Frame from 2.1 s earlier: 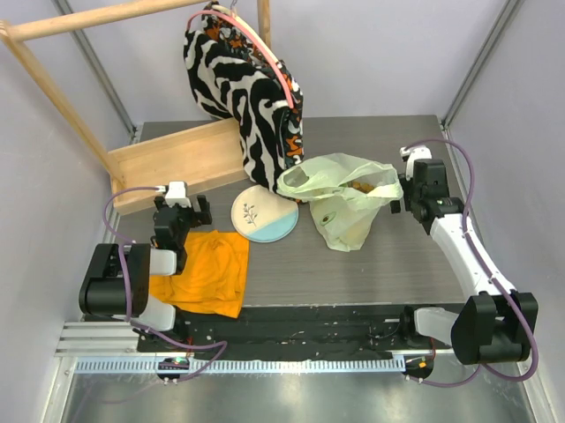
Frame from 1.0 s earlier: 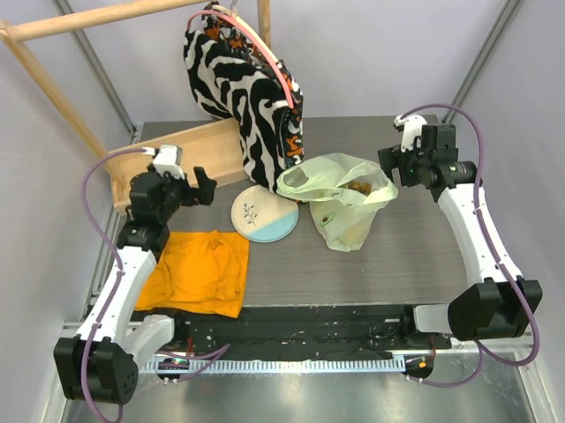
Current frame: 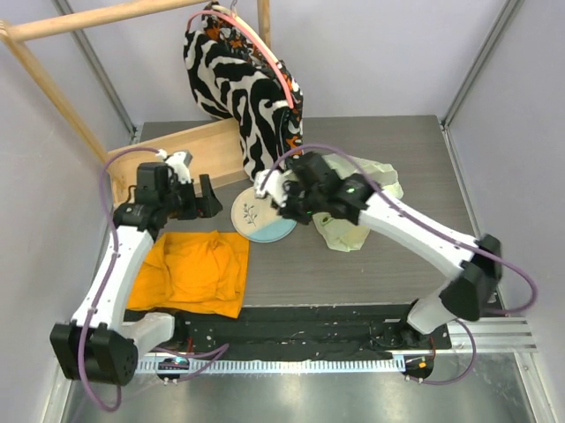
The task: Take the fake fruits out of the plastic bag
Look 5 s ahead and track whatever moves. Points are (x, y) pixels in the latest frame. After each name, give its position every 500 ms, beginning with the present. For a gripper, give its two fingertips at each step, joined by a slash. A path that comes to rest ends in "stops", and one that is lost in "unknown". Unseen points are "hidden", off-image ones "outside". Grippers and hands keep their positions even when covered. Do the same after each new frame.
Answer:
cream and blue plate: (265, 213) (265, 213) (274, 228) (302, 252) (306, 255) (306, 256) (270, 242) (267, 241) (267, 241) (268, 242) (280, 243)
orange cloth: (195, 272) (195, 272) (194, 276) (212, 278) (214, 278) (215, 278) (186, 259) stops
robot's left gripper: (195, 208)/(221, 206) (172, 205)/(198, 201) (178, 203)/(200, 197) (187, 203)/(207, 196) (201, 246)/(202, 247) (198, 257)/(198, 257) (186, 206)/(201, 217) (249, 170)/(260, 187) (185, 223)/(185, 223) (183, 258)/(184, 259) (176, 256)/(176, 256)
robot's right gripper: (284, 215)/(284, 214) (269, 226)/(269, 226) (291, 250)/(291, 250) (325, 275)/(325, 275) (320, 231)/(321, 230) (314, 156)/(315, 155) (335, 153)/(362, 136) (362, 154)/(383, 146) (293, 221)/(295, 216) (290, 252)/(291, 252) (303, 253)/(303, 253)

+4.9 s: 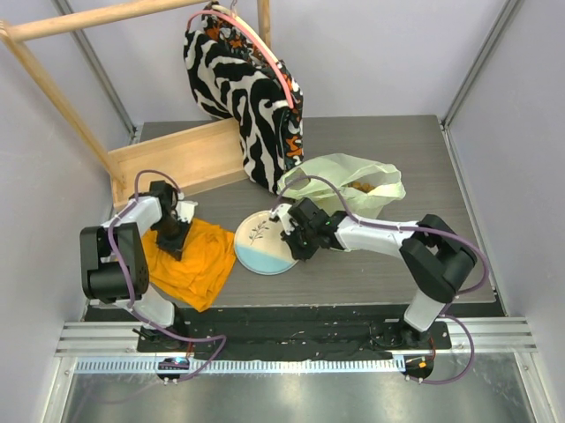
light green plastic bag: (341, 196) (366, 190) (376, 189) (376, 188) (378, 187) (387, 169) (400, 139) (401, 123) (360, 172) (356, 180) (354, 184)
cream and blue plate: (269, 242) (308, 246) (312, 246) stops
fake watermelon slice: hidden (342, 173) hidden hidden hidden hidden hidden hidden hidden (339, 184) (340, 190)
green fake fruit: hidden (320, 173) (319, 178) (322, 182) hidden hidden hidden hidden hidden hidden (310, 191)
robot's left gripper: (179, 259)/(179, 259) (172, 253)/(172, 253) (197, 197)/(216, 211) (287, 160)/(301, 190) (313, 177)/(322, 208) (324, 190)/(324, 191) (324, 113)/(324, 113) (334, 82)/(335, 83) (311, 200)/(311, 200) (315, 165)/(315, 166) (309, 173)/(309, 173)
robot's right gripper: (296, 255)/(296, 255) (339, 237)/(340, 237) (327, 219)/(339, 215) (408, 175)/(448, 176) (449, 188)/(491, 196) (442, 188)/(447, 189) (442, 114)/(443, 114) (481, 66)/(481, 66) (419, 229)/(424, 229) (410, 186)/(430, 173) (354, 191)/(358, 188)

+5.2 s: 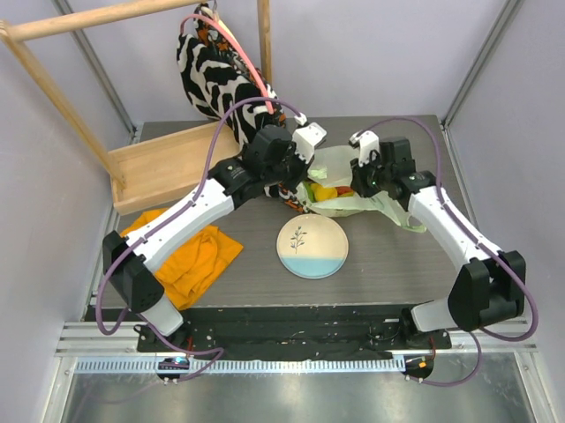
light green plastic bag: (353, 185) (350, 197) (348, 198) (345, 196) (343, 194) (343, 192) (343, 188) (343, 187) (343, 187) (341, 190) (339, 195)
yellow fake pear: (325, 194) (323, 198) (322, 198) (322, 197) (322, 193) (315, 204) (299, 235) (289, 247) (286, 243) stops
yellow-green fake fruit: (347, 197) (336, 211) (336, 211) (337, 210) (337, 209) hidden hidden (347, 205) (346, 205) hidden (335, 212)
robot's left gripper: (306, 174)/(306, 175) (298, 173)/(298, 173) (299, 177)/(299, 177) (300, 177)/(300, 178) (299, 179)/(299, 179) (299, 179)/(299, 180) (296, 174)/(296, 174) (288, 169)/(288, 169) (288, 167)/(289, 167) (290, 170)/(290, 170) (290, 177)/(290, 177)
robot's right gripper: (351, 187)/(354, 185) (343, 230)/(345, 228) (336, 208)/(343, 207) (313, 193)/(339, 193) (316, 198)/(332, 198) (328, 190)/(346, 182) (316, 259)/(323, 238) (293, 257)/(302, 241) (289, 255)/(303, 234) (313, 211)/(327, 197) (330, 225)/(336, 222)

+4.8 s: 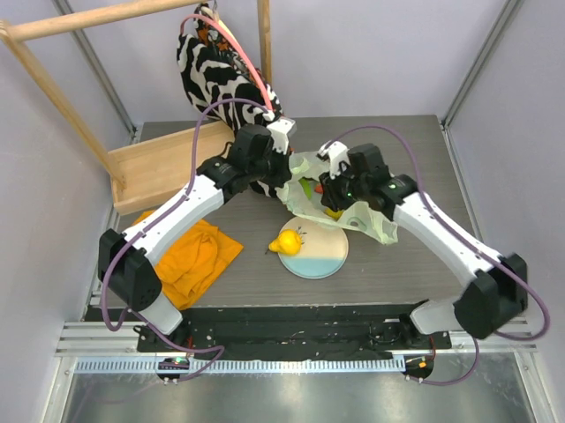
robot's left gripper: (290, 175)/(290, 175) (289, 180)/(289, 180) (291, 185)/(291, 185) (291, 187)/(292, 187) (293, 186)/(293, 186) (294, 185)/(294, 185) (296, 186)/(296, 186) (297, 186)/(297, 186) (299, 179)/(300, 179) (294, 189)/(294, 189) (298, 191)/(298, 191)
robot's right gripper: (323, 201)/(330, 196) (336, 233)/(342, 230) (331, 215)/(351, 205) (332, 212)/(353, 198) (347, 198)/(349, 197) (349, 194)/(351, 193) (355, 218)/(358, 216) (349, 200)/(351, 199) (343, 201)/(344, 200) (341, 167)/(348, 165) (333, 184)/(348, 174)

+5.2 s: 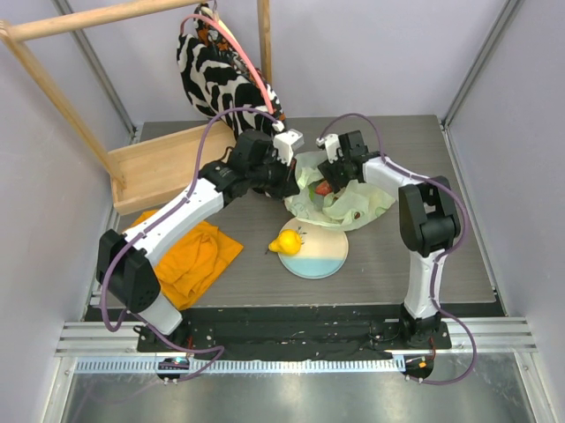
light green plastic bag: (338, 192) (338, 191) (340, 188) (339, 186) (343, 185) (345, 188) (345, 188) (343, 189) (343, 191) (355, 178) (363, 195)
yellow fake pear: (286, 242) (286, 242) (286, 242) (286, 242) (285, 242) (284, 233) stops
fake watermelon slice: (331, 189) (330, 187) (334, 183) (326, 217) (321, 245) (325, 233) (320, 227) stops
green fake fruit: (312, 191) (310, 191) (309, 190) (309, 188) (309, 187) hidden hidden hidden (310, 179) hidden (328, 189)
robot's left gripper: (298, 190)/(299, 190) (300, 187)/(300, 187) (303, 184)/(303, 184) (304, 180)/(304, 180) (307, 171)/(308, 171) (306, 172)/(306, 172) (302, 171)/(302, 171) (306, 167)/(306, 167) (306, 173)/(306, 173) (305, 170)/(305, 170) (318, 187)/(318, 187)
robot's right gripper: (332, 188)/(347, 177) (335, 181)/(336, 180) (343, 172)/(344, 171) (337, 190)/(338, 189) (319, 239)/(320, 238) (326, 218)/(326, 216) (319, 213)/(319, 212) (325, 221)/(330, 207) (338, 190)/(340, 187) (377, 186)/(380, 184) (396, 221)/(400, 217)

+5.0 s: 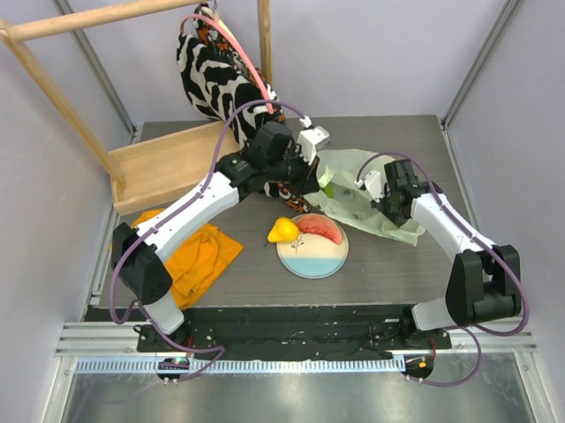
light green plastic bag: (364, 196) (365, 198) (353, 175) (352, 169) (356, 182) (358, 191) (357, 193) (353, 191) (344, 188) stops
green fake fruit: (328, 189) (325, 189) hidden hidden (329, 187) (329, 187) hidden hidden hidden (337, 177) hidden
yellow-green fake fruit: hidden (383, 204) hidden hidden hidden hidden (373, 196) hidden hidden (367, 196) hidden
robot's left gripper: (319, 188)/(319, 189) (320, 194)/(320, 194) (319, 141)/(319, 141) (314, 129)/(314, 129) (307, 186)/(307, 186) (315, 174)/(315, 174) (312, 176)/(312, 176) (309, 175)/(310, 175) (307, 175)/(307, 175) (314, 167)/(315, 167) (311, 157)/(311, 157)
robot's right gripper: (397, 221)/(400, 217) (369, 198)/(372, 194) (378, 175)/(382, 172) (411, 143)/(417, 141) (387, 197)/(392, 194) (366, 195)/(369, 193) (333, 196)/(341, 186) (325, 194)/(326, 177) (322, 178)/(322, 175) (339, 172)/(339, 170) (339, 189)/(340, 184)

